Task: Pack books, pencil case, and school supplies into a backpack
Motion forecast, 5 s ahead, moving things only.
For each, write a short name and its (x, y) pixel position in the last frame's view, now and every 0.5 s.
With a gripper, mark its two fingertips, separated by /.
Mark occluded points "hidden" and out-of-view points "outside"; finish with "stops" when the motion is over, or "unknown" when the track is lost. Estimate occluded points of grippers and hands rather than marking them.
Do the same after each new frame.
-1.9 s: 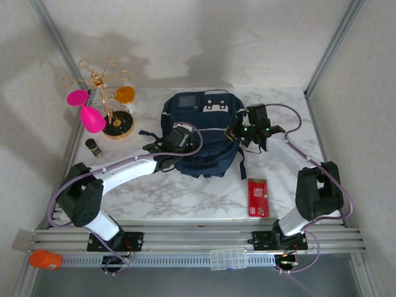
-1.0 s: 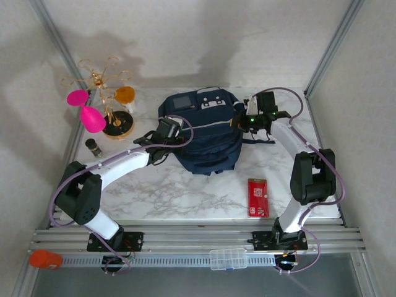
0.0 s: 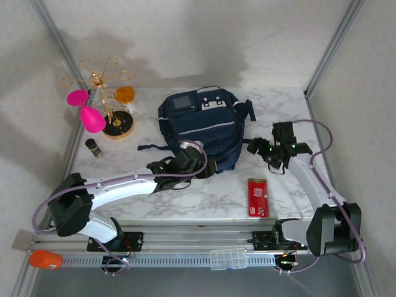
red flat stationery pack: (258, 197) (256, 195) (253, 192) (253, 192) (253, 190) (251, 187) (249, 183) (250, 182) (254, 165) (254, 150) (257, 139)
left gripper: (216, 162)/(213, 173) (223, 172)/(222, 182) (230, 178)/(228, 188) (239, 181)/(236, 190) (245, 182)/(241, 190) (244, 182)/(241, 189) (244, 181)/(240, 189) (243, 179)/(239, 188) (226, 144)/(224, 155) (215, 141)/(213, 149) (208, 138)/(206, 144)
right gripper: (249, 145)/(252, 153) (243, 172)/(262, 190) (237, 187)/(264, 210) (247, 184)/(269, 207) (252, 182)/(269, 203) (251, 180)/(264, 197) (249, 178)/(259, 191) (252, 183)/(256, 187) (256, 166)/(259, 171) (257, 152)/(259, 157) (259, 141)/(262, 145)

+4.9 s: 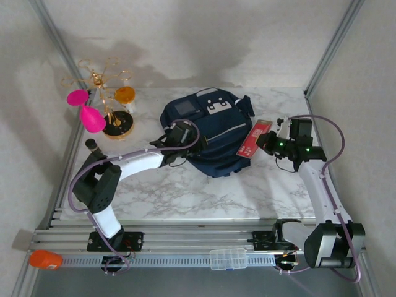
navy blue backpack: (209, 131) (211, 131) (211, 131) (211, 131) (211, 132) (211, 132) (212, 138) stops
red flat stationery pack: (254, 139) (267, 139) (267, 138) (267, 138) (264, 138) (261, 138) (241, 137) (230, 136) (226, 134) stops
left gripper: (207, 139)/(205, 145) (214, 131)/(211, 141) (231, 140)/(226, 153) (237, 147)/(232, 159) (232, 141)/(228, 150) (225, 131)/(223, 136) (228, 135)/(226, 140) (228, 138)/(226, 143) stops
right gripper: (257, 141)/(259, 145) (269, 141)/(272, 145) (270, 141)/(272, 145) (269, 141)/(271, 145) (266, 141)/(269, 145) (264, 140)/(266, 144) (245, 139)/(248, 144) (238, 137)/(241, 143) (236, 128)/(239, 142) (236, 128)/(238, 132) (239, 128)/(242, 132)

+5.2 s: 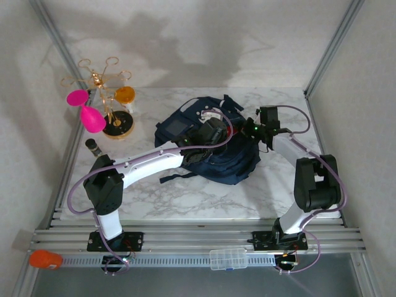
left gripper: (226, 139)/(223, 144) (226, 139)/(223, 144) (230, 149)/(228, 160) (202, 148)/(200, 153) (194, 147)/(192, 151) (195, 147)/(193, 151) (195, 147)/(193, 151) (195, 147)/(193, 151) (197, 147)/(196, 151) (202, 147)/(200, 151) (199, 147)/(197, 151)
right gripper: (241, 128)/(243, 132) (247, 127)/(251, 132) (253, 135)/(256, 140) (214, 155)/(217, 166) (189, 156)/(194, 168) (187, 156)/(191, 164) (187, 156)/(191, 162) (191, 153)/(195, 160) (199, 151)/(203, 162) (209, 151)/(213, 166) (214, 157)/(217, 165)

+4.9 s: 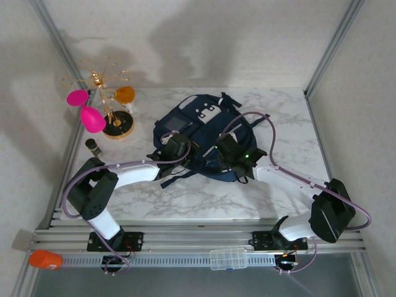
navy blue backpack: (207, 137) (207, 136) (207, 136) (207, 135) (207, 135) (207, 135) (207, 135) (204, 137) (199, 137) (198, 137) (189, 139)
left gripper: (199, 147)/(197, 151) (199, 147)/(197, 151) (199, 147)/(198, 152) (201, 147)/(199, 151) (202, 147)/(200, 151) (201, 146)/(199, 150) (201, 146)/(199, 150) (194, 142)/(191, 147) (193, 145)/(186, 157) (199, 153)/(191, 167) (175, 150)/(170, 156)
right gripper: (217, 158)/(220, 165) (203, 155)/(208, 168) (198, 153)/(203, 165) (202, 150)/(209, 164) (204, 151)/(211, 166) (199, 147)/(207, 164) (202, 149)/(209, 165) (212, 158)/(216, 167) (209, 161)/(211, 168) stops

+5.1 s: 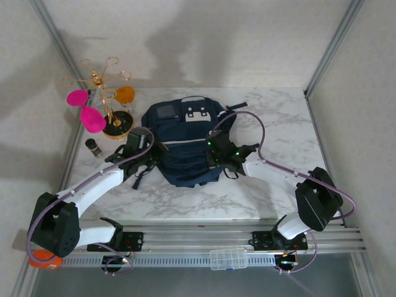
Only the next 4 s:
navy blue backpack: (187, 139) (186, 139) (186, 139) (185, 139) (179, 140) stops
left gripper: (168, 148)/(165, 153) (183, 155)/(173, 174) (194, 150)/(186, 171) (191, 151)/(183, 172) (179, 148)/(168, 167) (172, 141)/(164, 154) (157, 141)/(153, 151) (143, 141)/(143, 148) (134, 141)/(136, 146)
right gripper: (208, 158)/(210, 165) (204, 159)/(207, 166) (204, 160)/(207, 167) (205, 156)/(207, 163) (208, 143)/(210, 151) (223, 127)/(225, 141) (239, 133)/(239, 145) (254, 139)/(252, 149) (264, 143)/(260, 152)

